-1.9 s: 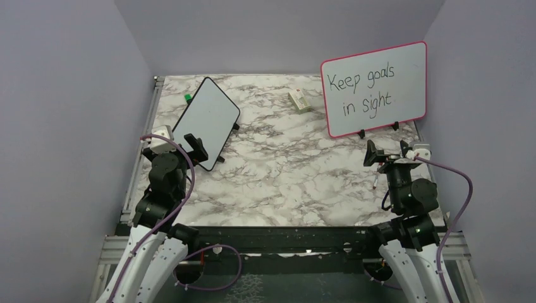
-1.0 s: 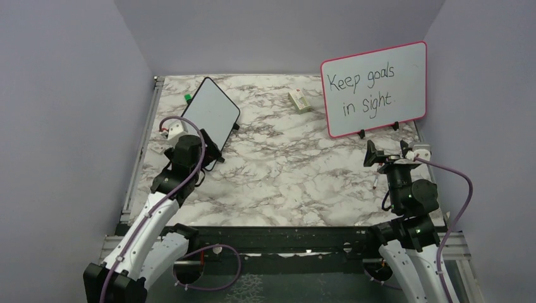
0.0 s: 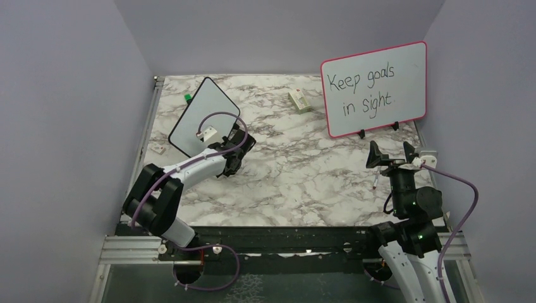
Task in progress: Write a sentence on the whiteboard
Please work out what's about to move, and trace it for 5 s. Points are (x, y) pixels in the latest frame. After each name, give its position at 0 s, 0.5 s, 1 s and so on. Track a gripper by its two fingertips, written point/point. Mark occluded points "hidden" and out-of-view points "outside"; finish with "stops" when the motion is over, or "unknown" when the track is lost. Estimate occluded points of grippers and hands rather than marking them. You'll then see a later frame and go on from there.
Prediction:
black-framed whiteboard: (206, 124) (208, 122) (211, 121) (221, 123) (255, 136) (268, 138) (281, 141) (286, 142) stops
robot's left gripper: (217, 167)/(229, 157) (220, 162)/(226, 156) (219, 159)/(221, 157) (225, 166)/(227, 164) (249, 177)/(251, 176) (269, 179)/(272, 178) (272, 177)/(275, 176) (263, 174)/(281, 169) (242, 148)/(269, 150) (216, 120)/(246, 123) (207, 122)/(236, 124)
robot's right gripper: (373, 140)/(404, 140) (373, 140)/(403, 140) (373, 140)/(403, 140) (372, 140)/(403, 140) (372, 140)/(403, 140) (372, 140)/(403, 140) (372, 140)/(403, 140) (368, 140)/(398, 139) (365, 134)/(394, 136) (369, 146)/(396, 154) (374, 152)/(398, 164)

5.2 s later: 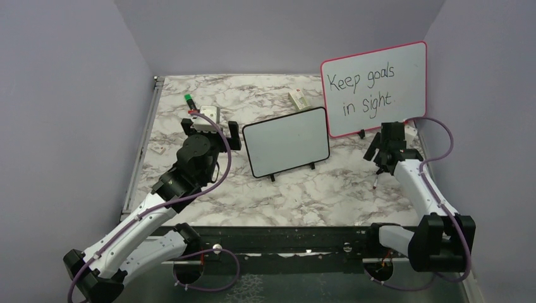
white marker pen: (378, 176) (378, 176) (377, 175) (372, 172) (357, 165) (323, 166) (294, 175) (282, 174) (277, 175) (274, 176) (272, 168)
red marker cap: hidden hidden hidden hidden (359, 150) (319, 149) (285, 160) (272, 160) (267, 162) (260, 164) (256, 159)
robot's left gripper: (206, 122)/(236, 124) (204, 124)/(233, 124) (207, 123)/(235, 124) (215, 125)/(243, 128) (234, 131)/(259, 136) (246, 150)/(267, 148) (256, 158)/(273, 153) (264, 158)/(273, 154) (269, 156)/(270, 155) (260, 158)/(261, 157) (254, 152)/(254, 151)
robot's right gripper: (373, 158)/(396, 171) (373, 174)/(387, 182) (375, 175)/(378, 176) (372, 174)/(373, 175) (356, 167)/(357, 168) (321, 168)/(323, 168) (291, 178)/(293, 177) (280, 178)/(281, 177) (275, 178)/(278, 175) (273, 172)/(287, 161) (275, 169)/(287, 163)

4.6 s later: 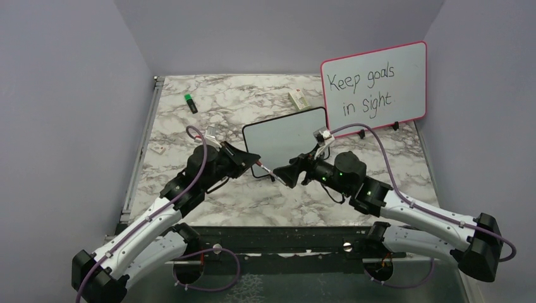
white marker pen: (273, 174) (272, 167) (272, 164) (273, 164) (273, 165) (275, 169) (282, 171) (294, 166) (305, 163) (306, 160) (304, 158)
red marker cap: (257, 162) (255, 158) (255, 156) (256, 157) (257, 157) (254, 155) (245, 153) hidden (215, 162) (214, 158) (214, 154)
robot's left gripper: (258, 157)/(259, 155) (254, 152)/(254, 150) (255, 150)/(256, 149) (257, 151)/(257, 150) (258, 152)/(258, 151) (258, 152)/(258, 151) (245, 148)/(245, 147) (232, 154)/(233, 153) (216, 161)/(217, 160) (212, 151)/(213, 151) (213, 152)/(214, 152)
robot's right gripper: (274, 170)/(289, 160) (274, 168)/(285, 163) (269, 163)/(277, 161) (270, 163)/(273, 162) (270, 166)/(271, 165) (273, 167)/(274, 166) (284, 175)/(284, 174) (297, 166)/(299, 165) (307, 164)/(309, 163) (308, 160)/(310, 159) (304, 159)/(306, 158)

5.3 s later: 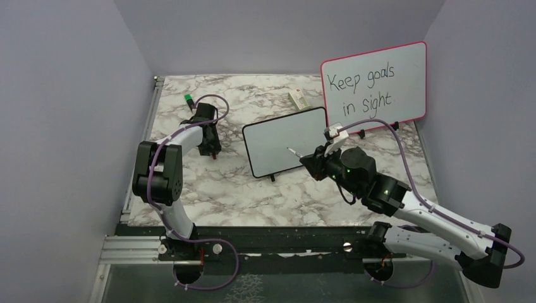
white marker pen: (301, 157) (306, 153) (310, 149) (308, 150) (304, 153) (301, 155) (299, 155) (295, 155) (288, 157) (277, 162) hidden
robot's left gripper: (209, 153)/(216, 151) (203, 137)/(218, 132) (213, 124)/(236, 123) (222, 120)/(246, 125) (231, 116)/(247, 121) (251, 124)/(255, 126) (256, 128)/(257, 129) (255, 136)/(255, 136) stops
robot's right gripper: (302, 158)/(304, 157) (308, 149)/(311, 148) (311, 148)/(313, 147) (309, 150)/(311, 149) (304, 154)/(306, 152) (301, 155)/(304, 153) (299, 154)/(301, 153) (296, 157)/(298, 155) (288, 156)/(290, 154) (275, 164)/(278, 162) (264, 161)/(267, 159)

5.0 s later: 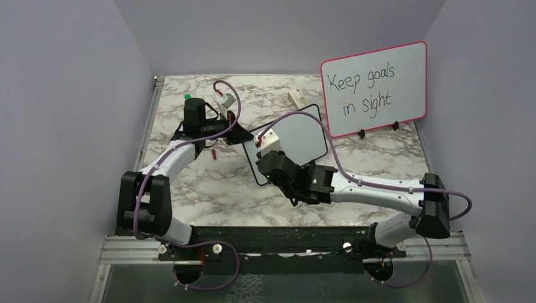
robot's right gripper: (265, 161)/(267, 160) (259, 157)/(262, 156) (257, 156)/(259, 155) (257, 153)/(259, 152) (255, 153)/(257, 152) (255, 153)/(257, 152) (257, 156)/(260, 154) (259, 161)/(261, 159) (259, 163)/(262, 161) (257, 155)/(260, 154) (258, 152)/(260, 151)

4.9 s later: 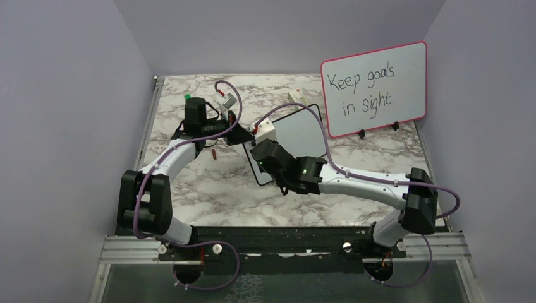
robot's right gripper: (258, 152)/(260, 151) (257, 152)/(260, 151) (257, 153)/(259, 151) (258, 152)/(261, 151) (264, 151)/(267, 150) (265, 154)/(268, 153) (266, 160)/(268, 159) (263, 163)/(266, 161) (269, 158)/(271, 156) stops

